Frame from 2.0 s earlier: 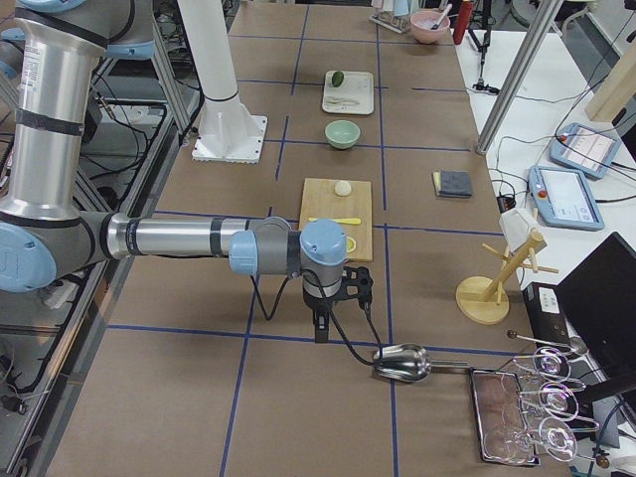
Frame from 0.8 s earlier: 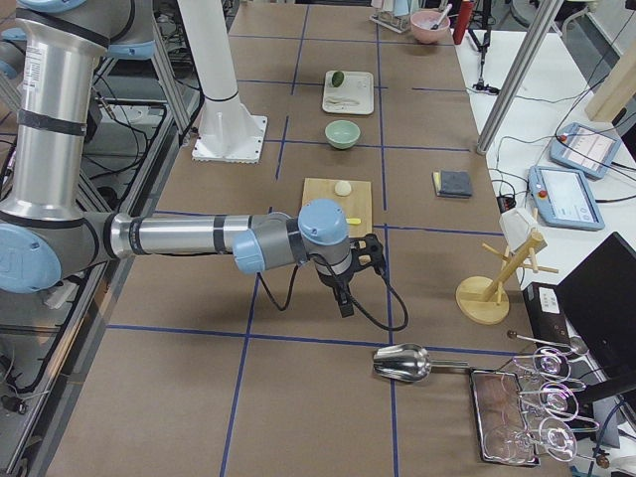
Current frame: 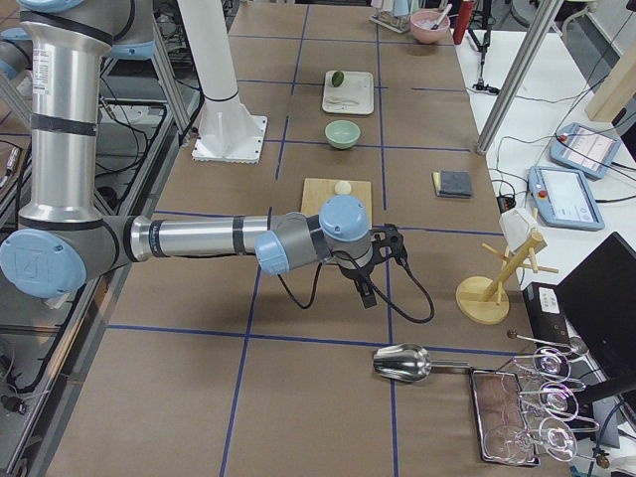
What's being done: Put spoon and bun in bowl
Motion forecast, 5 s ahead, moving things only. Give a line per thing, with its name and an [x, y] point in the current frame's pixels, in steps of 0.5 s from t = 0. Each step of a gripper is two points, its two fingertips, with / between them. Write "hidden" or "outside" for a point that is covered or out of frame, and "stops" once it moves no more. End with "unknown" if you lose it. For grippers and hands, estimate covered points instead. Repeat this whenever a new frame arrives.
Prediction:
white spoon: [342, 101] [342, 101] [342, 101] [342, 101] [342, 101] [342, 101] [343, 101] [344, 103] [348, 112] [351, 120] [351, 125]
robot's left gripper: outside/[368, 5] [382, 22]/[370, 29] [372, 54]/[367, 64] [355, 80]/[354, 90] [349, 94]/[348, 104] [350, 98]/[349, 105] [350, 101]/[349, 103] [352, 101]/[352, 103] [356, 106]/[357, 108] [359, 119]/[361, 121] [354, 123]/[356, 126]

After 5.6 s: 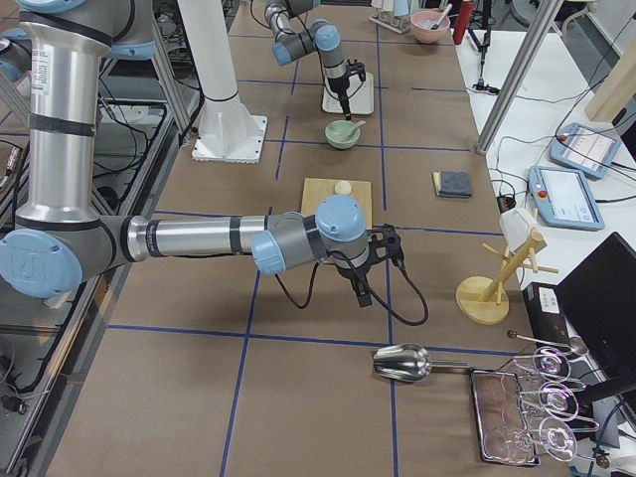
white round bun: [343, 188] hidden hidden [343, 188] [343, 188] [343, 188] [343, 188] [343, 186] [344, 183] [345, 181] [351, 146]
robot's left gripper: [347, 101]/[348, 114] [364, 68]/[358, 79] [381, 23]/[372, 33] outside outside stops
robot's right gripper: [356, 264]/[365, 297] [357, 231]/[368, 261] [364, 192]/[373, 218] [363, 166]/[369, 188] [348, 165]/[353, 184] [344, 168]/[348, 184] [344, 177]/[348, 189] [343, 181]/[345, 189] [343, 185]/[344, 189] [345, 180]/[345, 181] [352, 143]/[352, 144]

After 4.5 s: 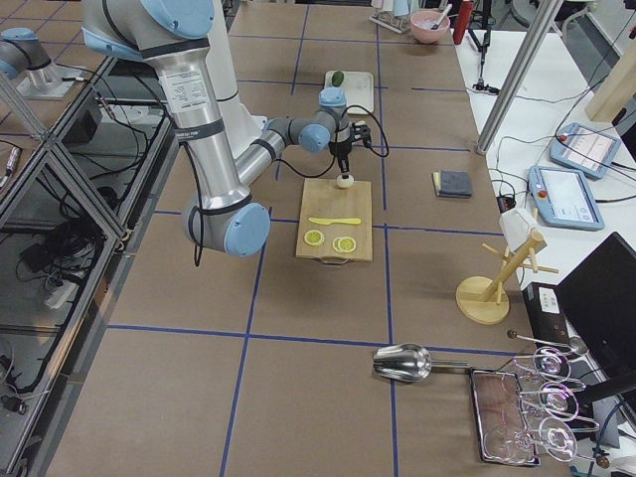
white round bun: [345, 181] [351, 146] [348, 136] [344, 132] [344, 135] hidden hidden [344, 137] stops
robot's right gripper: [345, 180]/[345, 181] [352, 144]/[352, 144] [353, 121]/[353, 122] [345, 129]/[345, 130] [350, 124]/[350, 135] [377, 144]/[384, 160] [396, 203]/[411, 225] [368, 270]/[378, 301] [337, 300]/[342, 333] stops

